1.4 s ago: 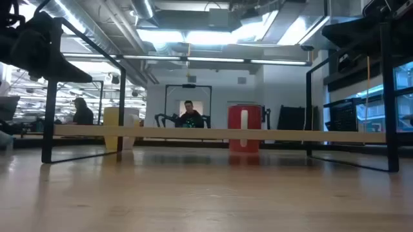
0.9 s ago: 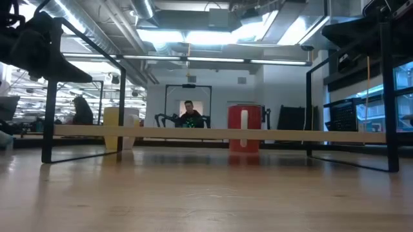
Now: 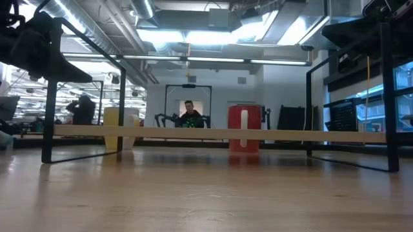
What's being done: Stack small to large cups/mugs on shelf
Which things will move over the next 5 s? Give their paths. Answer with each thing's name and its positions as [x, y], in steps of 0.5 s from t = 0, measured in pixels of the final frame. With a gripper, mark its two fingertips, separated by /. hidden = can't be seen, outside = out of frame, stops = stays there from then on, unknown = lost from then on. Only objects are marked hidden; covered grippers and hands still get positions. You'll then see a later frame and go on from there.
robot's left gripper: [93, 81]/[92, 81] [93, 81]/[92, 81] [93, 81]/[92, 81] [93, 81]/[92, 81] [93, 81]/[92, 81] [93, 81]/[92, 81] [93, 81]/[92, 81] [95, 76]/[95, 76] [104, 36]/[104, 32] [101, 28]/[101, 25] outside

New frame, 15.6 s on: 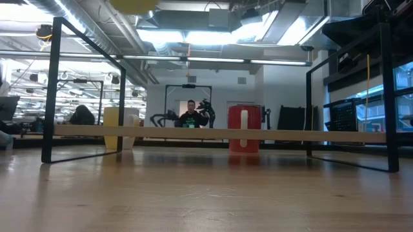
large yellow mug: [133, 1] [142, 32] [130, 57] [125, 67] [128, 75] [132, 84] [135, 94] [137, 96] stops
wooden shelf with black metal frame: [218, 130] [218, 130] [218, 130] [216, 130] [211, 130] stops
robot's left gripper: outside [139, 31]/[139, 31] [137, 53]/[137, 53] [129, 68]/[129, 68] [123, 75]/[123, 75] [124, 75]/[126, 74] [126, 80]/[129, 78] [131, 74]/[135, 71] [155, 49]/[156, 48] [192, 41]/[192, 41] [191, 69]/[191, 69]

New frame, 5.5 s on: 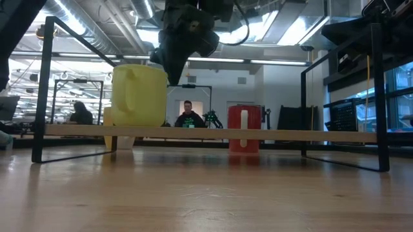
large yellow mug: [139, 95] [129, 94] [121, 93] stops
robot's left gripper: [176, 84]/[176, 84] [166, 90]/[166, 90] [157, 88]/[157, 88] [157, 88]/[157, 88] [178, 86]/[179, 86] [178, 62]/[179, 62] [140, 72]/[143, 73] [136, 75]/[137, 76] [118, 99]/[119, 99] [109, 94]/[111, 94] [107, 102]/[108, 103]

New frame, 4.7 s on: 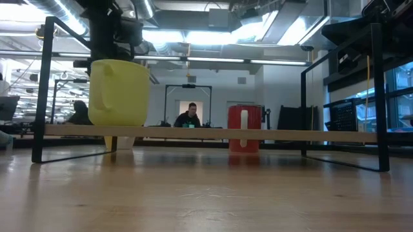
yellow and white mug: [121, 128] [121, 128] [121, 128] [120, 128] [120, 128] [124, 128] [131, 128] [145, 117] [162, 99] [180, 81] [186, 84]
robot's left gripper: [105, 98]/[107, 98] [105, 104]/[110, 104] [111, 105]/[119, 103] [104, 114]/[112, 113] [113, 115]/[119, 114] [118, 121]/[122, 121] [130, 119]/[130, 119] [136, 115]/[136, 115] [162, 80]/[162, 80] [181, 76]/[181, 76] [188, 79]/[188, 79]

